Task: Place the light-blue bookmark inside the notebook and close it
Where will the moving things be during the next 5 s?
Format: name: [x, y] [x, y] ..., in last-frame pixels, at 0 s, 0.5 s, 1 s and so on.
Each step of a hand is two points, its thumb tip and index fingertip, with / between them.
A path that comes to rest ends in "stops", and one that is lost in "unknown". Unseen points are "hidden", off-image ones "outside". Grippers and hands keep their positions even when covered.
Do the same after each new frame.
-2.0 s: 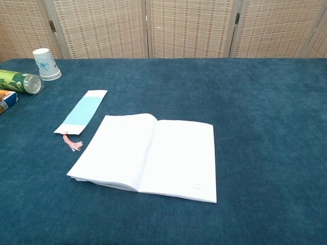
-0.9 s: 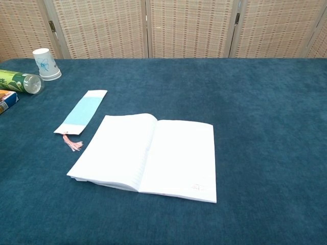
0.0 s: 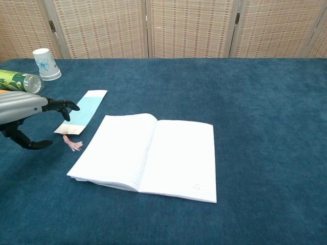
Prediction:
light-blue bookmark with pink tassel: [82, 112] [82, 112] [84, 112] [98, 109] [99, 109] [99, 109] [98, 109] [94, 110] [78, 113] [69, 116] [69, 117]
left robot hand: [52, 142]/[68, 120] [42, 138]/[56, 124] [44, 144]/[58, 129] [72, 147]/[86, 132] [91, 107]/[105, 93] [113, 95]/[123, 89] [110, 105]/[117, 101] [101, 107]/[106, 104] [83, 108]/[90, 104] [68, 115]/[82, 106] [60, 129]/[86, 107]

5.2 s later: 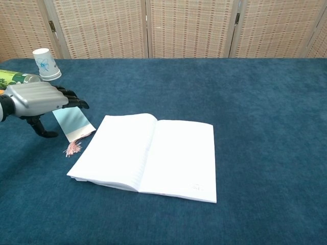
light-blue bookmark with pink tassel: [69, 117] [70, 117] [77, 116] [78, 112] [71, 114] [73, 116] [73, 116] [73, 116] [73, 116] [73, 116] [69, 110]
left robot hand: [57, 135]/[88, 108] [65, 137]/[95, 113] [83, 135]/[109, 112] [90, 131]/[110, 102] [73, 128]/[97, 100] [61, 126]/[87, 101] [57, 124]/[82, 105] [60, 124]/[83, 109] [63, 124]/[83, 110] [64, 124]/[83, 109] [63, 120]/[82, 104]

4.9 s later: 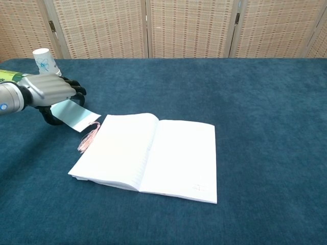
light-blue bookmark with pink tassel: [69, 112] [73, 103] [89, 101] [103, 134] [144, 161] [166, 156] [174, 154] [174, 156] stops
left robot hand: [63, 122]/[81, 106] [67, 114]/[88, 96] [77, 113]/[106, 92] [81, 144]/[123, 117] [122, 164]/[162, 143] [146, 158]/[182, 142] [155, 153]/[189, 140] [154, 153]/[192, 140] [152, 153]/[200, 137] [132, 133]/[174, 95] [58, 92]/[83, 45]

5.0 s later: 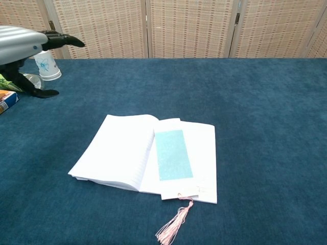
right robot hand: outside outside [274, 130]/[251, 122] [207, 136]/[189, 132] [178, 135]/[165, 134] [167, 134]/[157, 134] [175, 140]/[155, 126] [208, 177]/[156, 132] [202, 190]/[150, 145] [189, 193]/[137, 151] [189, 191]/[135, 148]

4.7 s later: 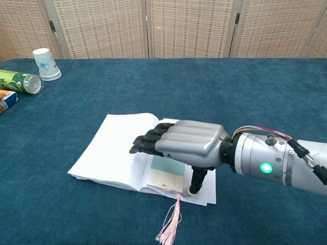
white lined notebook: [148, 157] [148, 157] [148, 157] [148, 157] [148, 157] [148, 157] [148, 157] [148, 157] [148, 157] [150, 155] [155, 151]
left robot hand: outside outside outside outside outside [61, 165]/[101, 121] [70, 172]/[109, 135] [74, 180]/[115, 142] [82, 181]/[122, 143] [94, 178]/[131, 144] [110, 173]/[136, 149]
right robot hand: [183, 194]/[130, 152] [192, 188]/[137, 146] [218, 170]/[168, 128] [275, 138]/[229, 93] outside outside outside outside outside outside outside

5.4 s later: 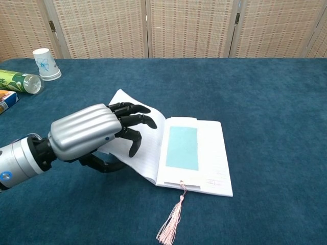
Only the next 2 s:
light-blue bookmark with pink tassel: [182, 151] [196, 153] [191, 157] stops
white lined notebook: [163, 146] [178, 153] [187, 150] [199, 153] [204, 159]
left robot hand: [125, 164]/[131, 156] [141, 173]/[142, 167] [151, 168]/[162, 162] [171, 145]/[207, 129] [167, 124]/[201, 94]

